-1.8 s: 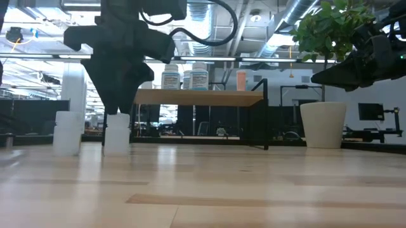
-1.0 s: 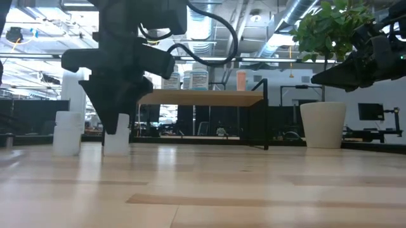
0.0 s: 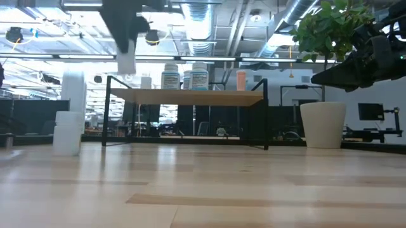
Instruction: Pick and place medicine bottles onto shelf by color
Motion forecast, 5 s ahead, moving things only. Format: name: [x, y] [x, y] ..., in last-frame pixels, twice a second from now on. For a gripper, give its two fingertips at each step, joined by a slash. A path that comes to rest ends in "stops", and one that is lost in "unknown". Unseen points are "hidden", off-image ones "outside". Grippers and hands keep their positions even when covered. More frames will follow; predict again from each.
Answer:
small white bottle: [126, 57] [134, 63] [141, 71] [145, 78] stops
small white bottle: [67, 134] [67, 134] [67, 134] [67, 134] [67, 134] [67, 134] [67, 134] [67, 134] [67, 134] [67, 134] [70, 126]
robot's left gripper: [130, 58]/[126, 55] [140, 57]/[138, 55] [144, 72]/[143, 70] [147, 79]/[146, 76] [151, 65]/[150, 62] [153, 50]/[152, 42] [104, 75]/[93, 68] [94, 100]/[80, 96] [80, 110]/[65, 108] [79, 127]/[62, 128] [78, 123]/[67, 122]

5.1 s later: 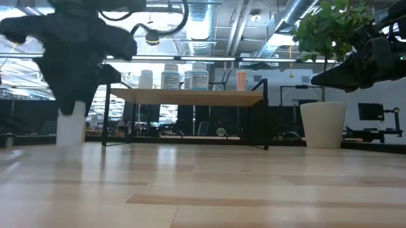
small white bottle: [71, 124] [116, 58] [128, 56] [131, 65] [132, 74] [132, 78] stops
large white bottle with blue label: [171, 77] [171, 77] [171, 77] [171, 77] [171, 77] [171, 77] [171, 77] [171, 77] [178, 77] [183, 78] [183, 78]
robot's left gripper: [80, 117]/[71, 115] [120, 55]/[115, 51] [134, 55]/[132, 53] [131, 57]/[130, 55] [135, 71]/[133, 69] [134, 76]/[133, 73] [136, 74]/[135, 72] [150, 67]/[149, 65] [169, 73]/[168, 73] [175, 68]/[174, 68] [193, 45]/[192, 42]

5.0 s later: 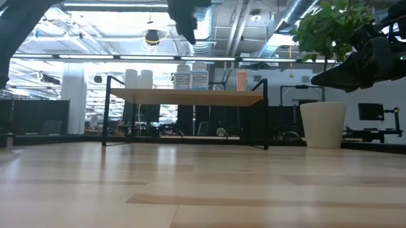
robot's left gripper: [193, 45]/[192, 42] [202, 67]/[202, 67] [196, 70]/[196, 70] [202, 57]/[202, 57] outside outside [121, 6]/[121, 5] [96, 22]/[95, 21] [107, 47]/[107, 46] [108, 66]/[107, 65] [107, 73]/[107, 72]

